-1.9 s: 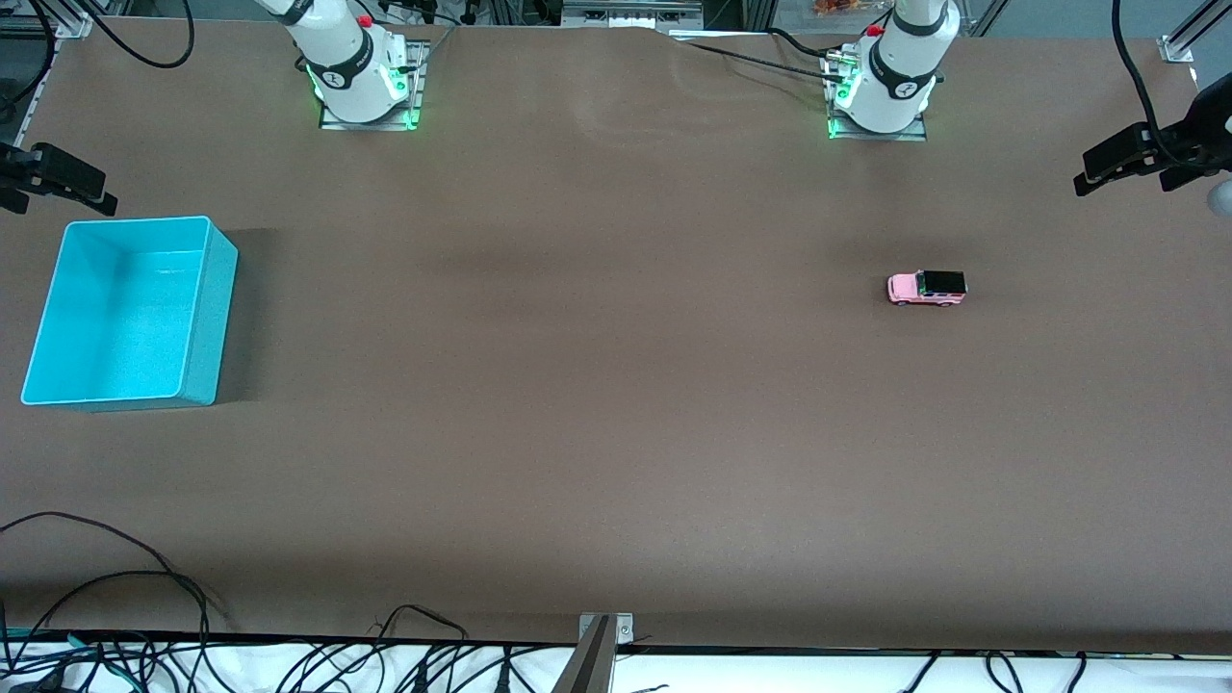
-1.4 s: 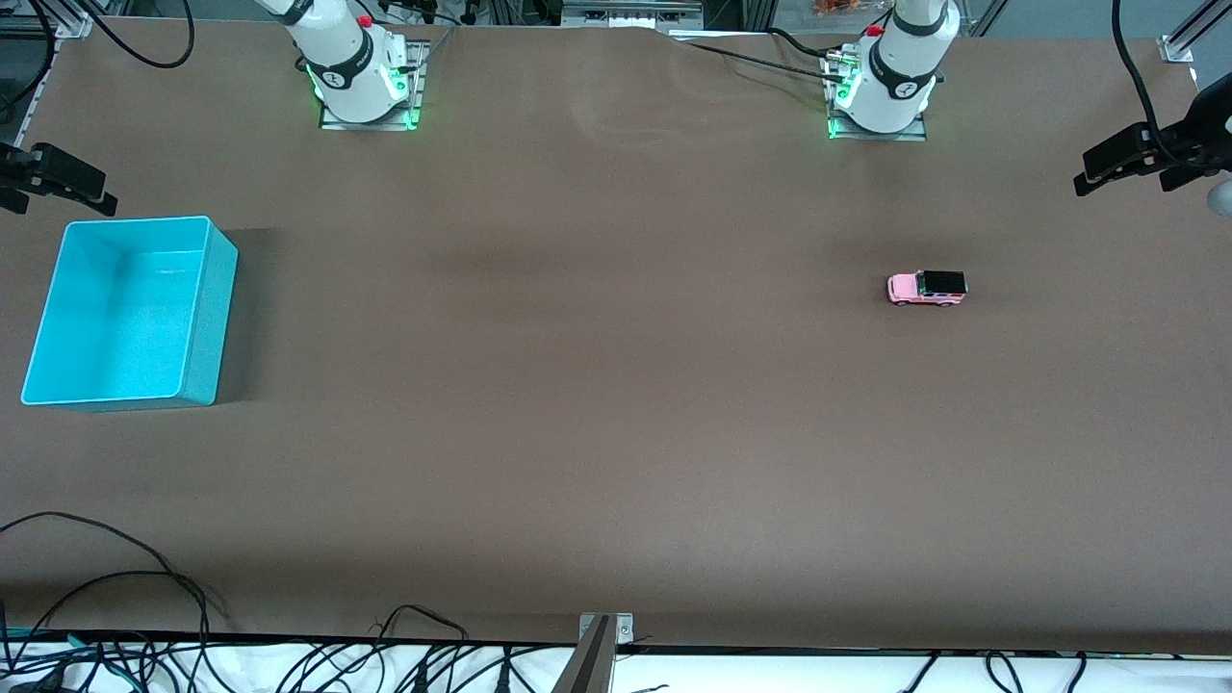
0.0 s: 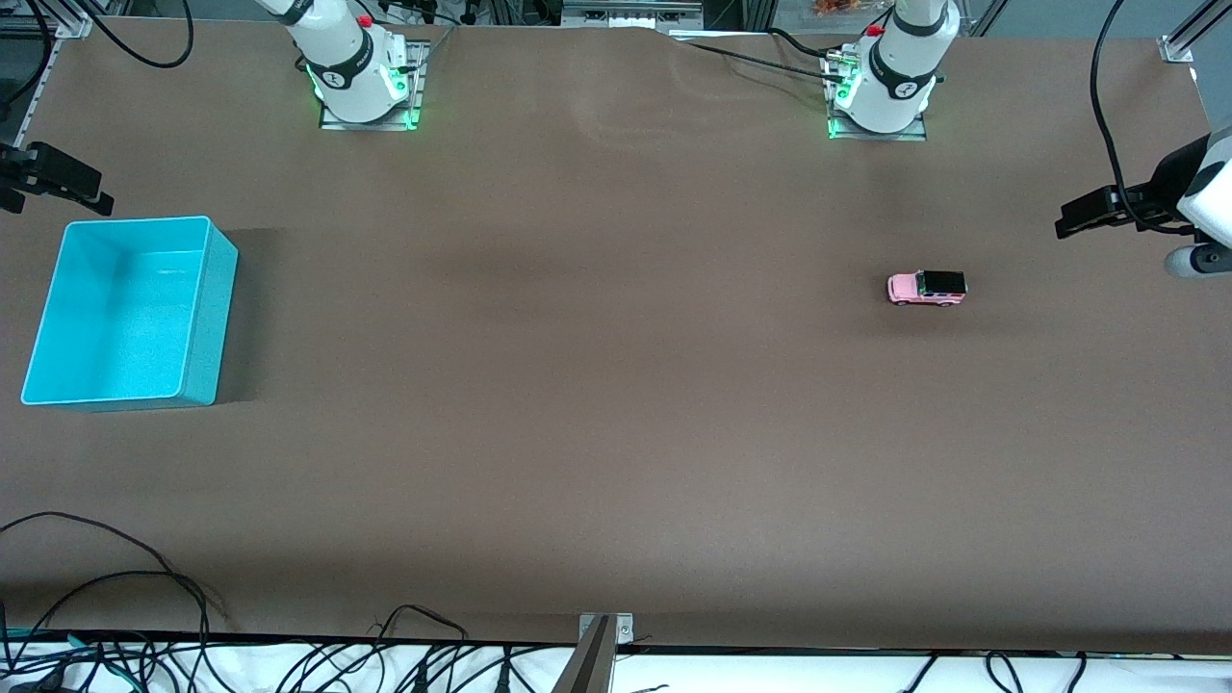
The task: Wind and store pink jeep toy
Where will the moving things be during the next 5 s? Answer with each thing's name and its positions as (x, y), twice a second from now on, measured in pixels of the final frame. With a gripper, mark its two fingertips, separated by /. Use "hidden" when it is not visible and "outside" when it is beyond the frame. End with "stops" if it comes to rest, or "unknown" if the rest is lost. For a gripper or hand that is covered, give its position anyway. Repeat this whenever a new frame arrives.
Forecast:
robot's left gripper: (1070, 225)/(1143, 219) (1068, 227)/(1141, 220) (1070, 228)/(1143, 222) (1092, 208)/(1169, 201) (1095, 204)/(1173, 197) (1093, 201)/(1170, 194) (1092, 199)/(1170, 192) (1071, 218)/(1145, 212) (1053, 244)/(1124, 237) (1044, 274)/(1111, 266) (1001, 303)/(1061, 296)

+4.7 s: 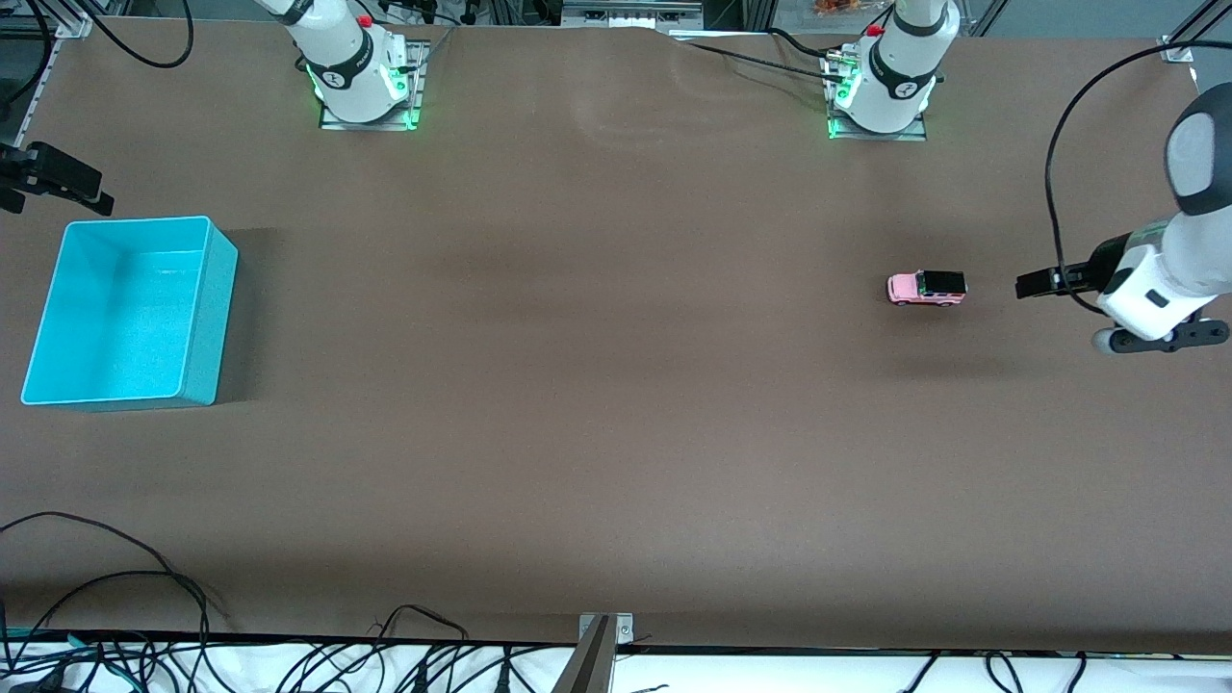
robot's left gripper: (1028, 287)/(1092, 280) (989, 309)/(1047, 303) (960, 307)/(1013, 303) (946, 285)/(998, 295) (943, 257)/(982, 290) (939, 260)/(964, 303) (936, 261)/(956, 305) (935, 271)/(949, 302) (939, 281)/(946, 304) (940, 289)/(946, 313) (942, 292)/(950, 315)

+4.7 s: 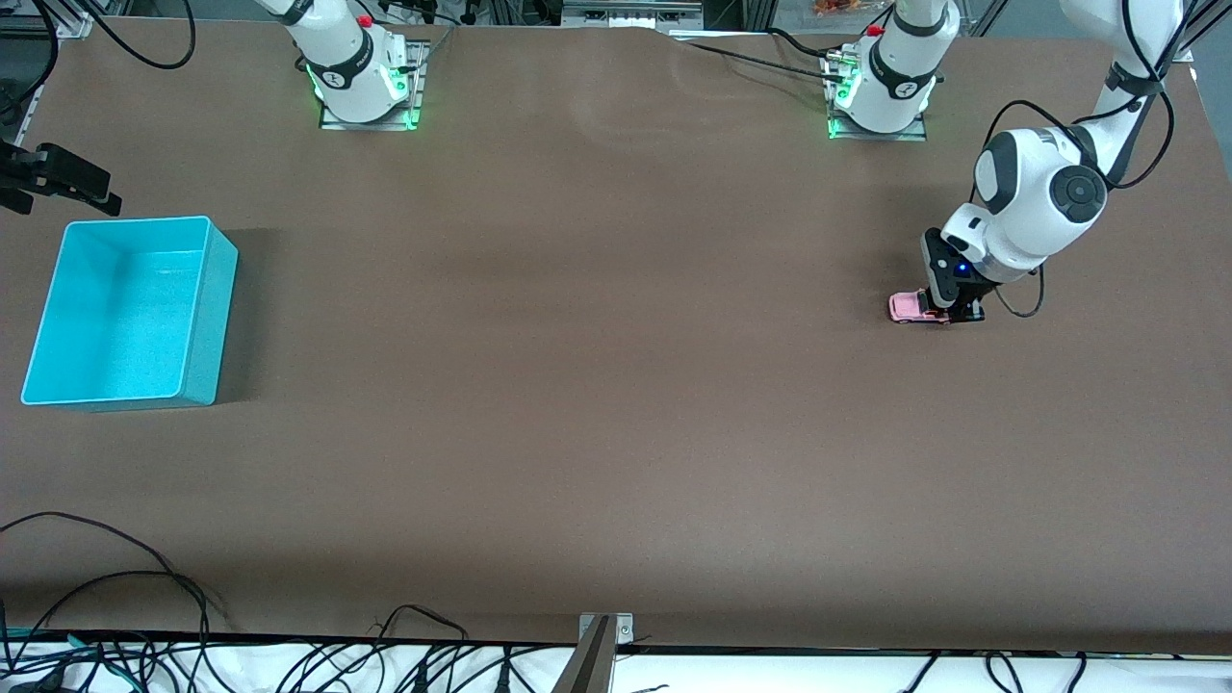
pink toy jeep: (928, 306) (933, 306) (937, 306) (967, 303) (998, 299) (1025, 293) (1017, 293) (974, 296) (930, 298) (870, 302) (747, 310)
robot's left gripper: (939, 291)/(945, 314) (943, 292)/(951, 315) (947, 292)/(955, 314) (977, 288)/(987, 311) (1011, 283)/(1021, 305) (1039, 278)/(1048, 300) (1039, 278)/(1048, 301) (1031, 263)/(1046, 307) stops

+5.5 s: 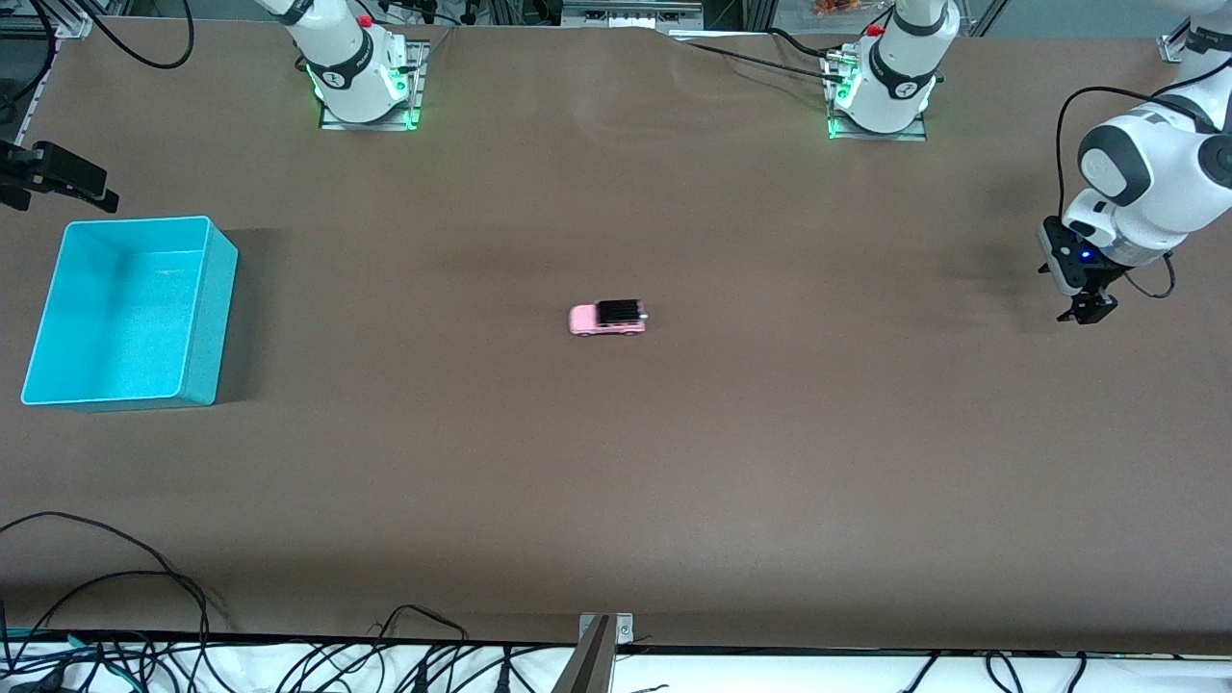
pink toy jeep: (608, 318) (477, 323) (388, 326) (344, 327) stops
robot's left gripper: (1051, 273)/(1069, 317) (1069, 273)/(1092, 318) (1075, 273)/(1099, 317) (1115, 272)/(1142, 321) (1158, 260)/(1189, 314) (1195, 218)/(1230, 279) (1199, 165)/outside (1124, 163)/(1196, 214) (1120, 177)/(1215, 194) (1120, 211)/(1212, 221) (1118, 228)/(1199, 218)
robot's right gripper: (30, 203)/(111, 204) (30, 203)/(111, 204) (27, 202)/(109, 204) (22, 203)/(104, 206) (22, 215)/(101, 221) (60, 256)/(134, 261) (157, 295)/(215, 323) (241, 313)/(266, 363) (292, 311)/(297, 363) (308, 295)/(307, 345) (324, 299)/(318, 348)

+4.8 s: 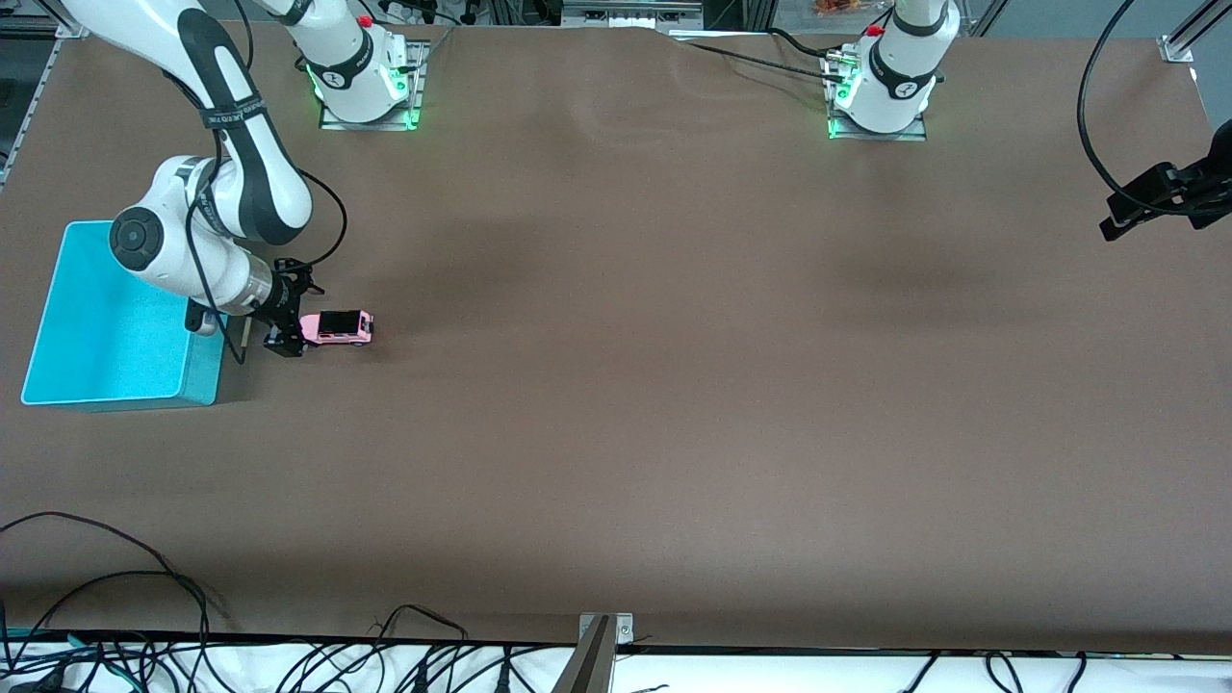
pink toy jeep: (335, 327) (335, 329) (335, 332) (286, 330) (205, 324) (121, 316) (127, 314) (139, 318) (148, 322) stops
robot's left gripper: (1117, 227)/(1199, 217) (1132, 230)/(1217, 224) (1129, 228)/(1213, 223) (1112, 210)/(1195, 206) (1107, 206)/(1189, 203) stops
robot's right gripper: (318, 295)/(312, 344) (334, 305)/(326, 353) (343, 313)/(336, 353) (340, 323)/(335, 349) (246, 314)/(241, 344) (131, 303)/(126, 334) (135, 301)/(133, 329) (143, 304)/(142, 332) (143, 293)/(142, 343) (117, 273)/(134, 329) (122, 264)/(164, 316)

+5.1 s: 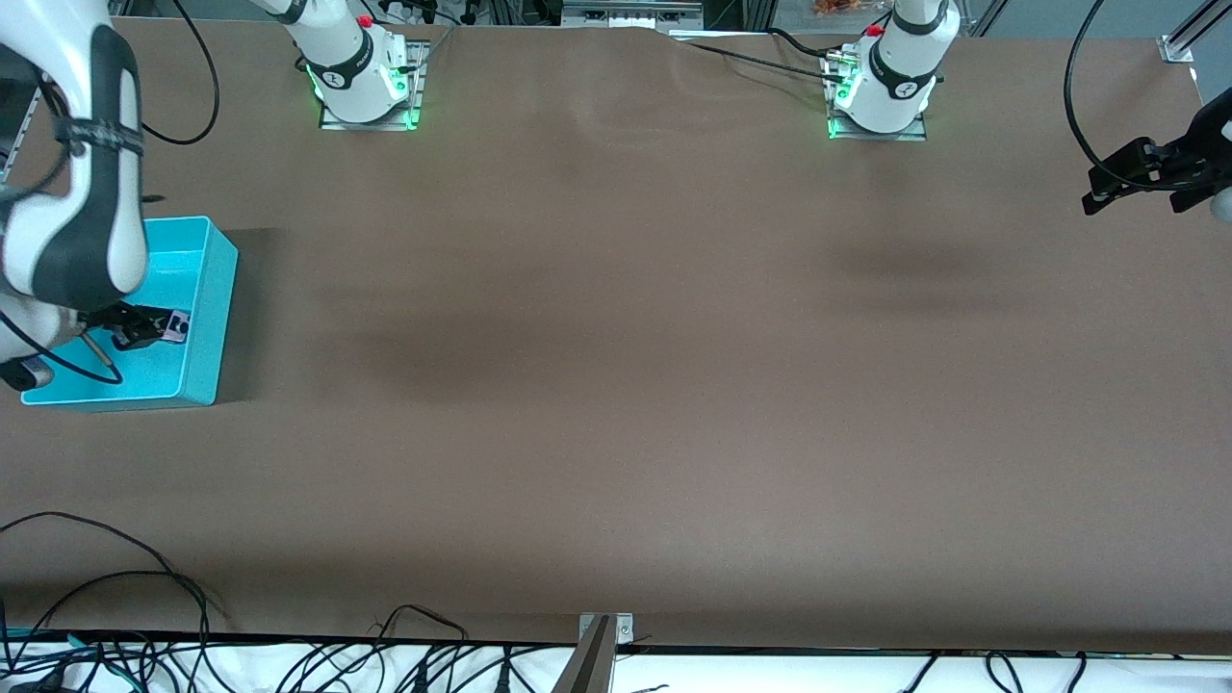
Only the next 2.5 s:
robot's right gripper: (109, 264)/(156, 315) (102, 281)/(164, 316) (145, 268)/(216, 282) (177, 244)/(246, 251) (178, 239)/(248, 246) (172, 233)/(243, 238)

